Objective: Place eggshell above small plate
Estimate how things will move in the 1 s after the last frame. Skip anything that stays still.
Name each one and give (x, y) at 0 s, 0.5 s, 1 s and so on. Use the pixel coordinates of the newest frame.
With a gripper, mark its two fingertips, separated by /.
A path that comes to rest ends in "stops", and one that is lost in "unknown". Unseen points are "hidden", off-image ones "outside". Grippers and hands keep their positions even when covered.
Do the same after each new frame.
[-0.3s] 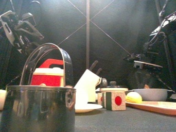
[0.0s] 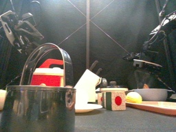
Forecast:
brown eggshell: (145, 88) (114, 72) (61, 84)
right gripper: (141, 90)/(149, 89) (111, 71)/(118, 74) (58, 83)/(66, 86)

